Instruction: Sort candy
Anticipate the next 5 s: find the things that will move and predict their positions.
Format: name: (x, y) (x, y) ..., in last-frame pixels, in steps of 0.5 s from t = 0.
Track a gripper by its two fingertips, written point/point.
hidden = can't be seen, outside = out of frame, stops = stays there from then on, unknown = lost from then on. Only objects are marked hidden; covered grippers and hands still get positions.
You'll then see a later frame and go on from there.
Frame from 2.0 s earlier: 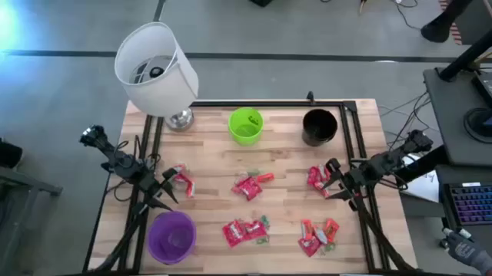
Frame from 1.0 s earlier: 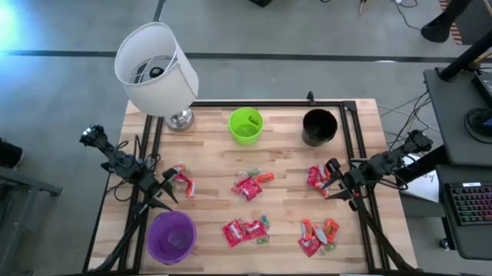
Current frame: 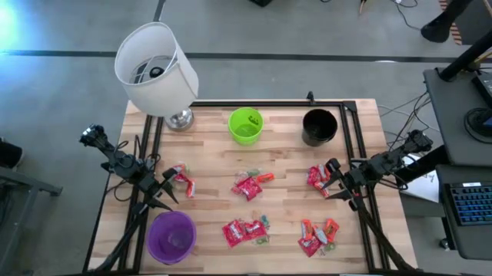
robot's left gripper: (177, 205)/(173, 211) (177, 205)/(173, 211) (177, 205)/(173, 211) (177, 205)/(173, 211) (180, 199)/(175, 205) (188, 179)/(186, 185) (186, 186)/(183, 191) stops
robot's right gripper: (323, 200)/(319, 193) (324, 200)/(319, 192) (317, 190)/(314, 183) (313, 164)/(314, 159) stops

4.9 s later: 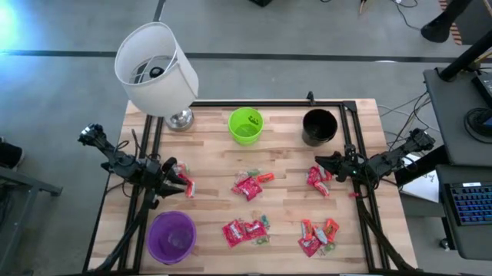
robot's left gripper: (188, 185)/(185, 191) (189, 178)/(187, 183) (190, 178)/(188, 184) (190, 176)/(188, 182) (190, 173)/(189, 178) (185, 164)/(183, 169) (185, 162)/(184, 169) (181, 154)/(182, 160) (181, 155)/(182, 161) (182, 156)/(183, 162) (185, 159)/(187, 164)
robot's right gripper: (313, 162)/(313, 159) (313, 162)/(313, 159) (313, 162)/(313, 159) (313, 162)/(313, 159) (313, 162)/(313, 159) (314, 161)/(314, 159) (324, 157)/(322, 152) (319, 161)/(319, 154) (311, 164)/(312, 156) (302, 168)/(303, 159) (298, 163)/(300, 155)

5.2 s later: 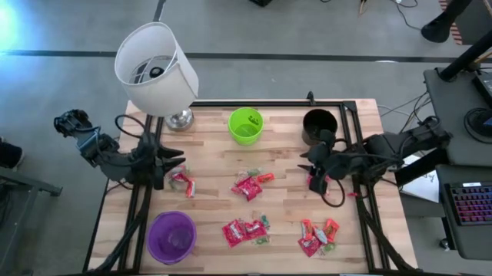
robot's left gripper: (185, 153)/(186, 159) (176, 142)/(177, 148) (173, 141)/(174, 147) (173, 148)/(174, 155) (171, 149)/(171, 156) stops
robot's right gripper: (298, 166)/(299, 158) (293, 166)/(295, 158) (301, 171)/(305, 161) (319, 181)/(325, 173) (321, 189)/(328, 182) (319, 191)/(326, 185) (320, 192)/(327, 187) (323, 191)/(325, 189) (313, 196)/(314, 195) (301, 177)/(303, 176) (312, 140)/(314, 139)

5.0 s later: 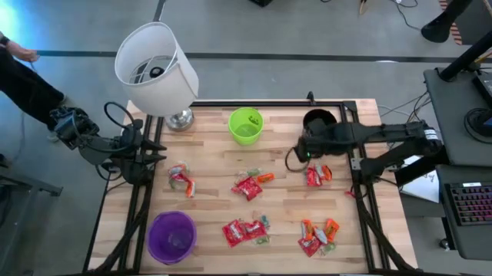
robot's left gripper: (168, 151)/(168, 158) (168, 150)/(168, 157) (168, 150)/(168, 157) (171, 153)/(171, 160) (175, 158)/(176, 169) (186, 168)/(187, 178) (199, 160)/(201, 170) (224, 176)/(223, 186) (240, 178)/(238, 187) (246, 185)/(242, 193) (248, 187)/(244, 195)
robot's right gripper: (312, 140)/(314, 139) (323, 120)/(325, 118) (319, 116)/(325, 113) (318, 115)/(324, 112) (311, 122)/(316, 119) (304, 138)/(310, 134) (301, 149)/(307, 145) (301, 149)/(307, 145) (302, 150)/(307, 146) (306, 151)/(311, 147) (314, 147)/(320, 144)

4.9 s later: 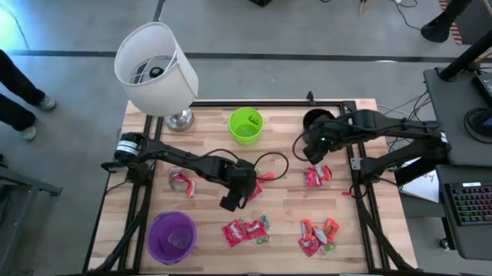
red candy packet: (249, 188) (250, 188) (250, 187) (250, 183) (248, 173) (243, 139) (240, 114) (238, 109) (241, 118) (244, 128) (245, 132)
robot's left gripper: (248, 187)/(245, 195) (251, 188)/(248, 195) (251, 187)/(247, 194) (248, 190)/(247, 190) (248, 175)/(248, 175) (241, 137)/(241, 137) (239, 116)/(239, 116) (239, 111)/(240, 111) (243, 120)/(243, 120) (243, 119)/(244, 120) (238, 124)/(240, 129)
robot's right gripper: (313, 148)/(319, 144) (316, 146)/(321, 143) (315, 146)/(321, 143) (315, 146)/(321, 142) (315, 143)/(321, 139) (317, 129)/(324, 126) (316, 99)/(323, 96) (327, 71)/(335, 69) (334, 62)/(341, 60) (331, 65)/(338, 62) (329, 65)/(337, 63)

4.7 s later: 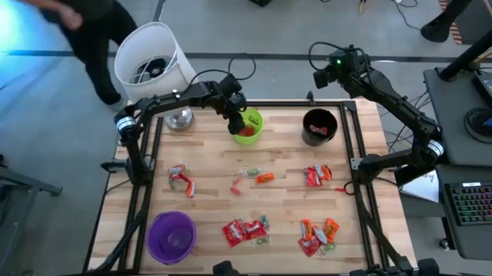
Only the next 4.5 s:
robot's left gripper: (242, 120)/(243, 123) (237, 123)/(239, 128) (225, 133)/(226, 138) (211, 145)/(212, 151) (197, 156)/(198, 162) stops
robot's right gripper: (331, 65)/(338, 62) (327, 66)/(335, 63) (315, 73)/(321, 69) (313, 86)/(319, 83) (291, 116)/(295, 112) (278, 163)/(282, 159) (268, 190)/(272, 185) (257, 202)/(260, 197) (258, 213)/(263, 205) (263, 218)/(268, 210)

